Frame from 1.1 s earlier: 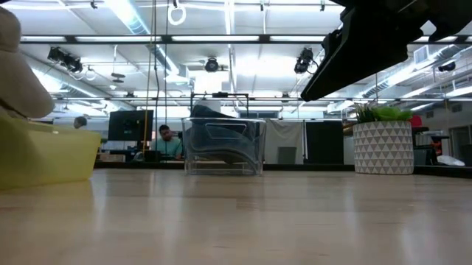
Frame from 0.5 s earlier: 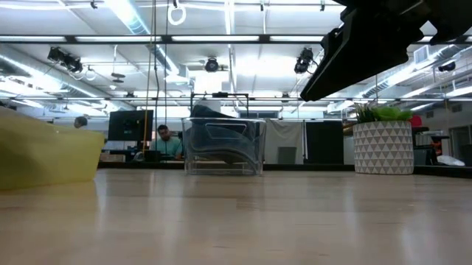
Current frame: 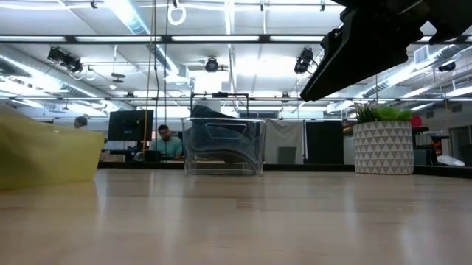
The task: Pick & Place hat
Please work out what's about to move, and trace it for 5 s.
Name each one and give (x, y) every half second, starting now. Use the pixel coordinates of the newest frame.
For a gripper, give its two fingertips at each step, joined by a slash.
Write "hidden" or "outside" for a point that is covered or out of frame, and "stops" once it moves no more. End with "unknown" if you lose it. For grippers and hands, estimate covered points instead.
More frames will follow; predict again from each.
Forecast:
robot's left gripper: outside outside outside outside outside outside outside (34, 11)/(24, 0) outside (112, 39)/(112, 35) (156, 50)/(154, 46)
robot's right gripper: (310, 98)/(303, 98) (307, 94)/(301, 96) (307, 94)/(300, 95) (307, 94)/(301, 96) (307, 94)/(301, 96) (307, 94)/(301, 95) (303, 89)/(298, 91) (292, 20)/(285, 31) outside outside outside

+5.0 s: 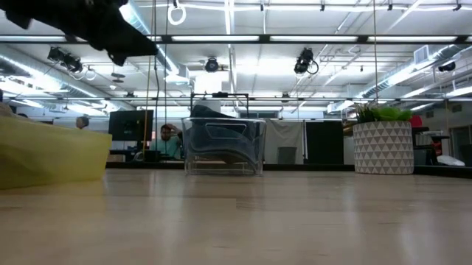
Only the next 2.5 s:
robot's left gripper: (156, 50)/(154, 46) (152, 51)/(150, 47) (134, 67)/(131, 64) (130, 66)/(125, 63) (121, 80)/(115, 77) (121, 81)/(114, 76)
robot's right gripper: outside outside/(366, 0) (398, 12)/(385, 24) (392, 40)/(381, 48) (410, 35)/(392, 44) (402, 40)/(387, 45)

